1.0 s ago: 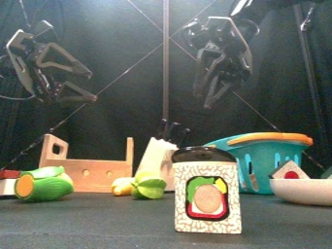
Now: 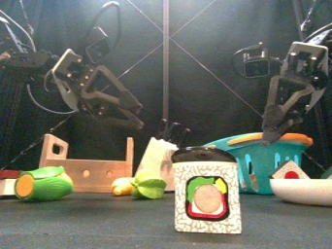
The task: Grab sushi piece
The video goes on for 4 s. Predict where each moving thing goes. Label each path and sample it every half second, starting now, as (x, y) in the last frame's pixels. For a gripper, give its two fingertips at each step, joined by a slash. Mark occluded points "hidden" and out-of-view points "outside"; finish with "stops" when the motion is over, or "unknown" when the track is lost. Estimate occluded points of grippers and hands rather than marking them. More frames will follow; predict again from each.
left gripper: (141, 108)/(143, 126) (161, 140)/(158, 152) (174, 161)/(168, 168) (183, 175)/(177, 182) (188, 177)/(182, 182) (189, 178)/(183, 182) (189, 178)/(185, 182) (189, 177)/(185, 180) (188, 175)/(184, 177)
right gripper: (262, 133)/(265, 145) (264, 136)/(266, 145) (265, 138)/(267, 146) (266, 142)/(269, 148) (267, 146)/(270, 151) (268, 148)/(271, 153) stops

